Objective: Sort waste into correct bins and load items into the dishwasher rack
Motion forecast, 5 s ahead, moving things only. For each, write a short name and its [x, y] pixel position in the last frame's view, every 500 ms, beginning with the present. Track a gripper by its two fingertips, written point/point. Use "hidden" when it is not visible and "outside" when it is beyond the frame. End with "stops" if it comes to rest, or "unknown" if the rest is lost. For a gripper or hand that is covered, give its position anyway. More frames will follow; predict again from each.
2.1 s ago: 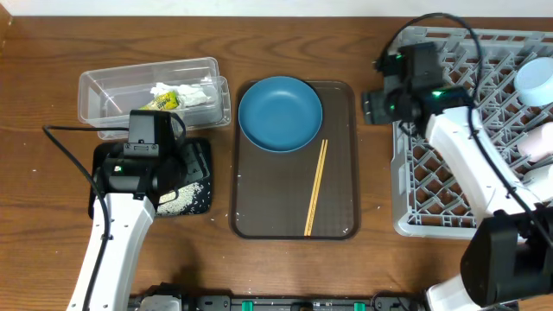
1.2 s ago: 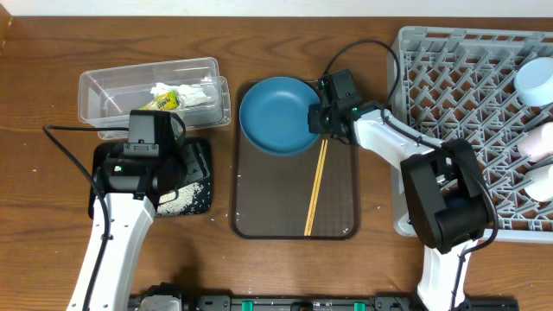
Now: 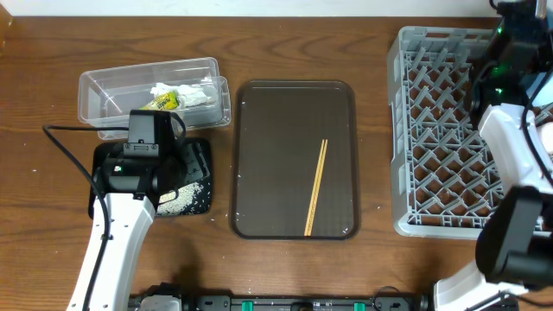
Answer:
blue plate: [543, 57] [513, 58] [489, 60] stops
wooden chopstick: [318, 187] [318, 187] [318, 187] [318, 187] [318, 187] [318, 187] [318, 187] [320, 185] [323, 181] [372, 148] [408, 137]
wooden chopstick: [314, 187] [314, 187] [314, 187] [314, 187] [314, 187] [314, 187] [314, 187] [310, 187] [303, 185] stops
robot's right gripper: outside [546, 45]/[546, 45] [484, 77]/[509, 69] [477, 51]/[526, 45] [347, 95]/[378, 84] [313, 160]/[332, 156] [313, 177]/[326, 175] [318, 186]/[331, 185] [323, 179]/[323, 179] [364, 132]/[364, 132] [411, 132]/[411, 132]

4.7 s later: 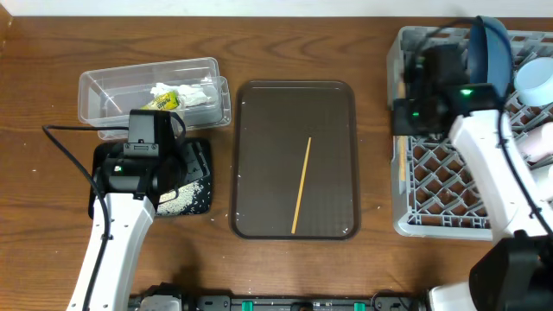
wooden chopstick: [402, 130] [411, 142] hidden hidden hidden hidden hidden hidden hidden hidden hidden
wooden chopstick: [302, 185] [302, 185] [302, 185] [302, 185] [303, 186] [357, 136] [412, 131] hidden hidden hidden hidden
robot's left gripper: [177, 173]/[205, 160] [177, 173]/[205, 160] [177, 173]/[205, 160] [177, 173]/[205, 160] [177, 173]/[205, 160] [177, 173]/[205, 160] [177, 173]/[205, 160] [177, 168]/[205, 156] [175, 182]/[205, 175] [159, 185]/[203, 180] [155, 186]/[200, 182]
robot's right gripper: [402, 122]/[402, 122] [409, 135]/[417, 135] [373, 107]/[393, 105] [297, 160]/[316, 154] [301, 176]/[301, 176] [348, 130]/[348, 130] [422, 116]/[422, 116] [412, 124]/[430, 125] [438, 116]/[454, 121] [427, 143]/[473, 153] [423, 171]/[468, 181]

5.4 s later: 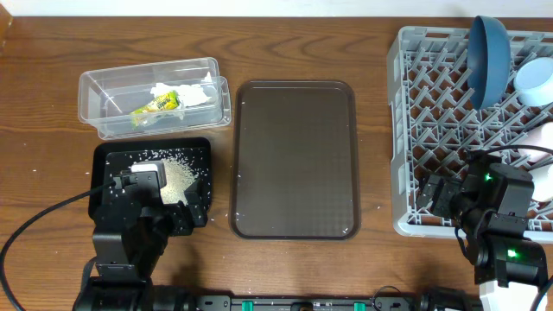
robot's right gripper: [422, 175]/[467, 185] [423, 181]/[472, 189] [416, 176]/[465, 178] [412, 176]/[458, 177] stops

